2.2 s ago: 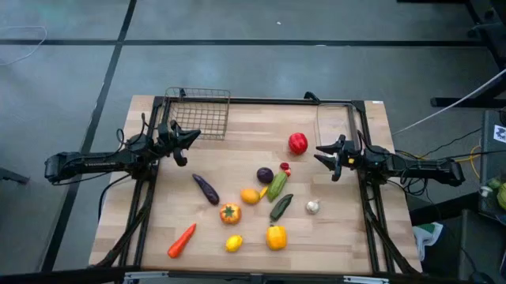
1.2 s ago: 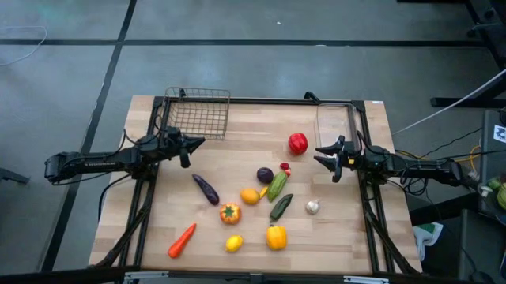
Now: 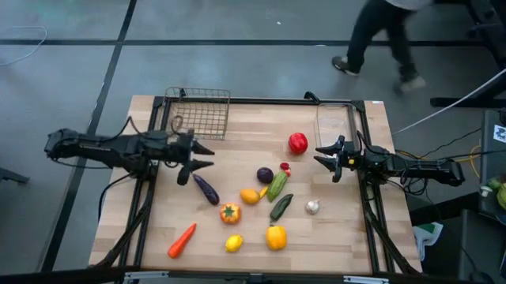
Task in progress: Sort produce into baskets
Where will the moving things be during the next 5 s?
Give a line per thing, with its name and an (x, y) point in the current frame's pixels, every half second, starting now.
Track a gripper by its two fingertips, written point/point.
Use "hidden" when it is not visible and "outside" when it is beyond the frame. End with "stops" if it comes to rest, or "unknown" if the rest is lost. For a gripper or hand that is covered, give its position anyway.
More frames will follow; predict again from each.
purple eggplant: (206, 189) (206, 189) (206, 189) (207, 189) (208, 188) (210, 187) (218, 186) (232, 179) (246, 145) (240, 107) (222, 98)
robot's left gripper: (215, 156)/(215, 165) (210, 176)/(208, 185) (208, 182)/(205, 190) (207, 184)/(203, 192) (207, 184)/(202, 191) (209, 183)/(205, 191) (216, 186)/(216, 194) (228, 179)/(230, 187) (245, 146)/(249, 152) (237, 103)/(243, 107) (216, 105)/(223, 107)

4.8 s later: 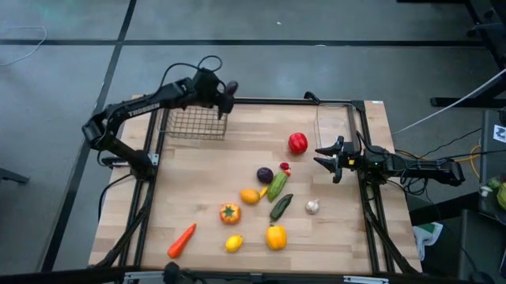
purple eggplant: (226, 95) (215, 102) (204, 108) (198, 112) (198, 112) (198, 113) (198, 114) (198, 114) hidden (198, 114) (198, 114)
robot's left gripper: (222, 101)/(229, 103) (208, 111)/(215, 114) (202, 117)/(209, 119) (199, 120)/(206, 123) (198, 118)/(208, 122) (206, 104)/(216, 109) (217, 94)/(226, 100) (232, 109)/(239, 118) (243, 135)/(247, 146) (245, 158)/(248, 171) (220, 193)/(226, 204)

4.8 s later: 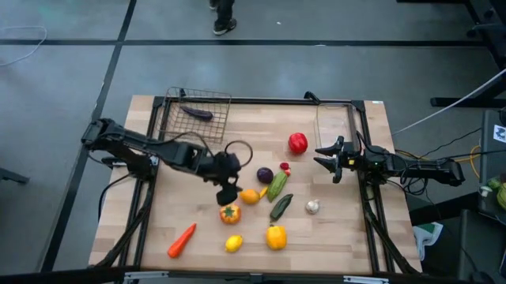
orange carrot: (182, 241) (182, 241) (182, 241) (182, 241) (183, 240) (190, 230) (202, 207) (208, 175) (208, 141) (204, 119) (201, 113)
robot's left gripper: (238, 179)/(241, 191) (192, 209)/(199, 220) (186, 224)/(192, 234) (185, 225)/(192, 236) (185, 229)/(190, 235) (195, 222)/(198, 226) (209, 199)/(212, 203) (216, 168)/(219, 171) (211, 132)/(214, 134) (201, 102)/(205, 103) (200, 104)/(205, 106)

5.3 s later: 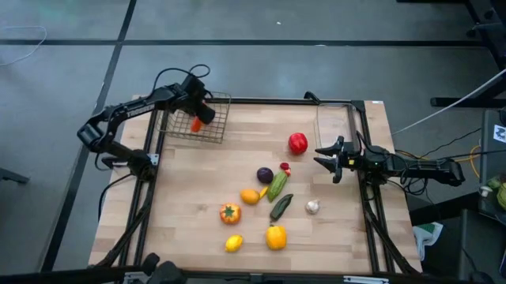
orange carrot: (200, 115) (200, 118) (206, 122) (212, 126) stops
robot's right gripper: (314, 158)/(315, 151) (314, 158)/(315, 151) (314, 158)/(315, 151) (314, 158)/(315, 151) (314, 158)/(315, 151) (314, 158)/(316, 148) (314, 160)/(316, 147) (320, 165)/(318, 148) (313, 169)/(311, 149) (306, 173)/(303, 153) (291, 173)/(288, 154)

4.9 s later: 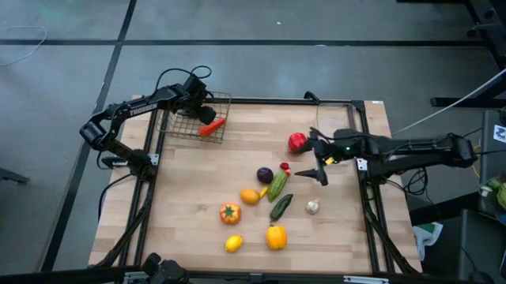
oval orange fruit: (250, 196) (250, 196) (250, 196) (250, 196) (250, 196) (250, 196) (249, 196) (249, 196) (257, 177) (284, 151) (316, 123)
round dark purple plum: (265, 175) (265, 175) hidden hidden hidden hidden (255, 167) (258, 170) stops
robot's left gripper: (200, 108)/(207, 113) (200, 108)/(207, 113) (200, 108)/(208, 113) (199, 108)/(208, 113) (200, 108)/(208, 113) (200, 108)/(208, 113) (200, 108)/(208, 113) (200, 108)/(208, 113) (205, 103)/(213, 108) (224, 106)/(229, 112) (248, 130)/(250, 139)
robot's right gripper: (295, 173)/(292, 154) (279, 174)/(277, 155) (267, 183)/(265, 164) (253, 196)/(255, 177) (252, 199)/(254, 181) (250, 203)/(251, 185) (251, 205)/(253, 188) (251, 202)/(252, 191) (257, 187)/(258, 174) (284, 149)/(289, 137) (318, 131)/(325, 121)

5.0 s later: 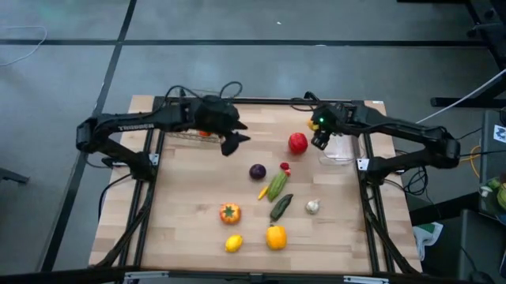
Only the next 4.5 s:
oval orange fruit: (316, 123) (328, 124) (332, 126) (331, 129) stops
robot's left gripper: (248, 130)/(250, 139) (256, 150)/(257, 162) (255, 158)/(256, 169) (255, 160)/(255, 171) (255, 160)/(256, 171) (257, 158)/(258, 169) (266, 156)/(266, 168) (265, 149)/(267, 161) (263, 146)/(269, 159) (264, 161)/(267, 176)
robot's right gripper: (318, 131)/(325, 121) (330, 133)/(339, 124) (332, 133)/(341, 125) (328, 136)/(338, 128) (328, 135)/(338, 127) (330, 135)/(340, 127) (326, 121)/(336, 112) (321, 123)/(330, 115) stops

